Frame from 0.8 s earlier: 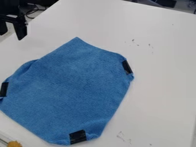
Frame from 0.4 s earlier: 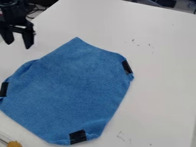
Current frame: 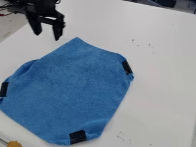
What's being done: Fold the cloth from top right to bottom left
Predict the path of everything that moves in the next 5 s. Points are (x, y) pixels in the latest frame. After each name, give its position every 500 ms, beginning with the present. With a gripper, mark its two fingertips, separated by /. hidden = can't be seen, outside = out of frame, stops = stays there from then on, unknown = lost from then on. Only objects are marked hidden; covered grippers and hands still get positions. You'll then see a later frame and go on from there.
blue cloth with black tape: (66, 91) (66, 91) (66, 91) (66, 91) (66, 91) (69, 90) (70, 89) (72, 88) (73, 87) (66, 89) (60, 92)
black robot gripper: (37, 35)/(57, 40) (67, 46)/(86, 51) (96, 57)/(116, 62) (114, 63)/(135, 68) (122, 66)/(141, 71) (125, 66)/(134, 69) (123, 61)/(126, 62) (112, 47)/(115, 48) (100, 33)/(104, 34) (69, 40)/(72, 40) (37, 47)/(41, 47)

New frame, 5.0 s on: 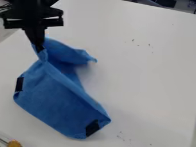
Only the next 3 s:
black robot gripper: (37, 47)/(41, 47) (30, 67)/(33, 66) (23, 74)/(38, 71) (18, 68)/(44, 66) (16, 65)/(45, 64) stops

